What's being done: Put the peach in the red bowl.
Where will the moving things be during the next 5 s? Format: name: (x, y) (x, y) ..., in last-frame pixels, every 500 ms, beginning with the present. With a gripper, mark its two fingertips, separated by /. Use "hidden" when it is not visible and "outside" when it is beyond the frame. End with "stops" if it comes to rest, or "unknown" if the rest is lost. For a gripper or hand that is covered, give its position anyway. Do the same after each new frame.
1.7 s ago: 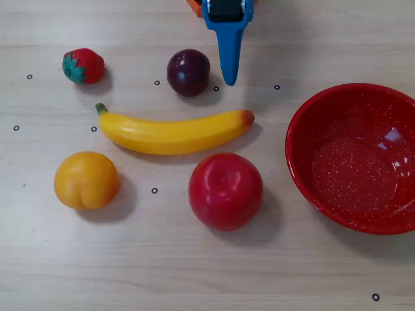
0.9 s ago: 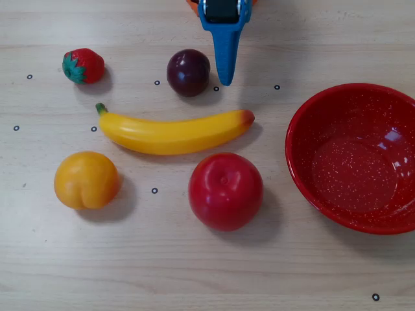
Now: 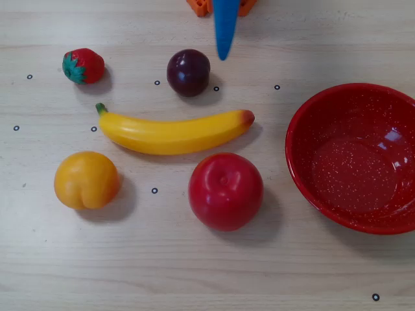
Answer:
blue gripper: (222, 59)/(224, 50) (159, 93)/(172, 67) (95, 127)/(121, 83) (70, 158)/(99, 101) (70, 188)/(96, 119) (71, 218)/(94, 138) (74, 232)/(94, 147) (77, 237)/(95, 149) (72, 237)/(97, 149) (71, 235)/(97, 149) (75, 230)/(97, 149)

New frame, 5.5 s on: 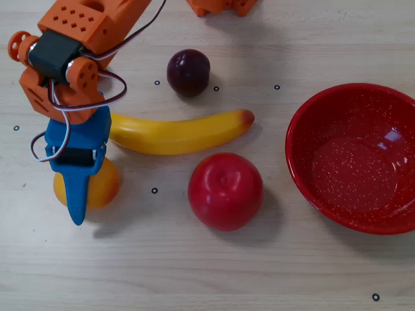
yellow-orange peach: (86, 180) (86, 181) (88, 179) (88, 159) (273, 69) (311, 101) (349, 133) (362, 147) stops
blue gripper: (78, 224)/(95, 150) (78, 222)/(95, 150) (82, 220)/(94, 149) (84, 204)/(95, 127) (302, 108)/(252, 45) (338, 139)/(289, 79) (374, 170)/(327, 114) (399, 183)/(339, 127) (414, 185)/(334, 125) (386, 104)/(330, 72) (242, 53)/(239, 41)

